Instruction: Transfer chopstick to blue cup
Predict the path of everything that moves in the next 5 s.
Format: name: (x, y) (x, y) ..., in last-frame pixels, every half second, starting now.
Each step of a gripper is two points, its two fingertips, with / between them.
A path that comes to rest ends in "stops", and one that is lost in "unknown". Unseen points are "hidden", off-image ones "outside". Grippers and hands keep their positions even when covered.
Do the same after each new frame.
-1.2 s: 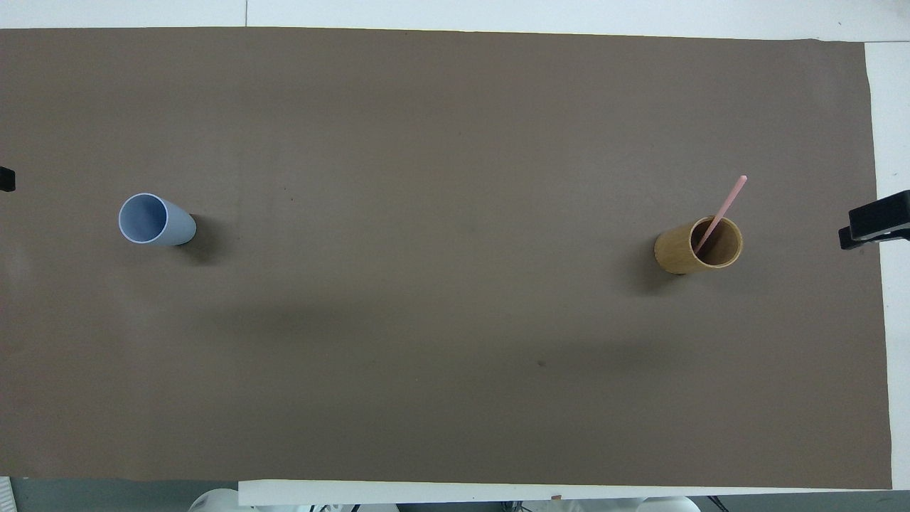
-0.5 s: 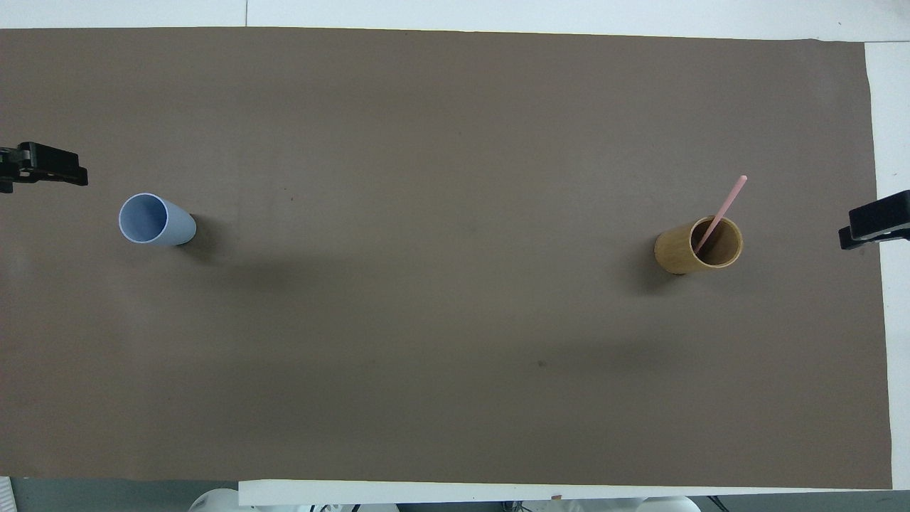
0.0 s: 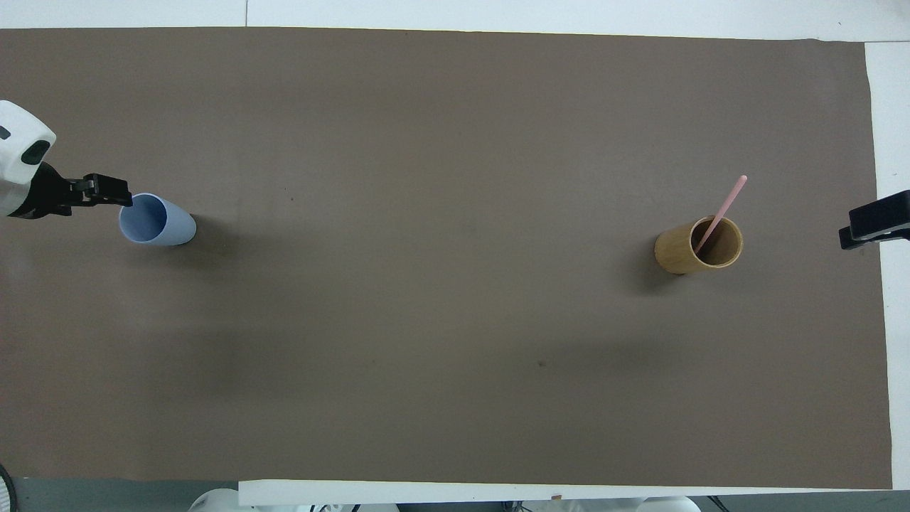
blue cup: (156, 220) (156, 221) (163, 220) (250, 208) (359, 230) (373, 230) stops
pink chopstick: (718, 218) (718, 218) (718, 218) (718, 218) (718, 218) (718, 218) (718, 218) (718, 218) (718, 218) (721, 218) (695, 187)
robot's left gripper: (122, 198)/(64, 207) (136, 223)/(101, 230) (122, 223)/(119, 224) (222, 210)/(219, 211) (342, 239)/(339, 240) (354, 235)/(347, 238) (341, 212)/(287, 234) (79, 179)/(1, 200) (83, 185)/(4, 201) stops
robot's right gripper: outside/(848, 240) outside/(848, 240) outside/(848, 240) outside/(848, 240) outside/(849, 240) (892, 221)/(810, 224) (789, 222)/(725, 230) (757, 211)/(700, 215) (744, 207)/(707, 213) (729, 208)/(719, 210) (755, 190)/(750, 192)

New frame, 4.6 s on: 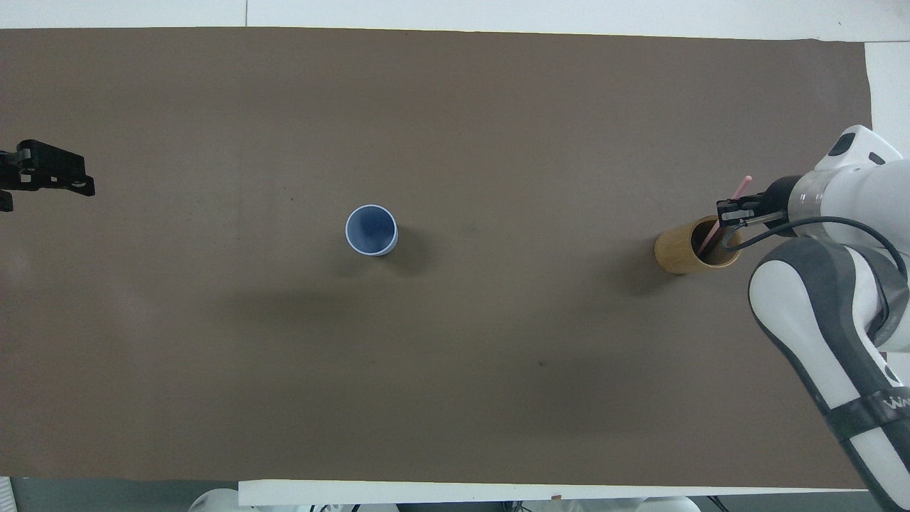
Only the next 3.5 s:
pink chopstick: (722, 218) (690, 181) (661, 148) hidden (348, 214) hidden (373, 201) (373, 201)
robot's right gripper: (728, 206)/(720, 208) (771, 180)/(766, 182) (631, 136)/(625, 139) (371, 201)/(365, 203) (353, 185)/(347, 187) (381, 185)/(349, 192) (535, 103)/(456, 100) (842, 145)/(750, 145)

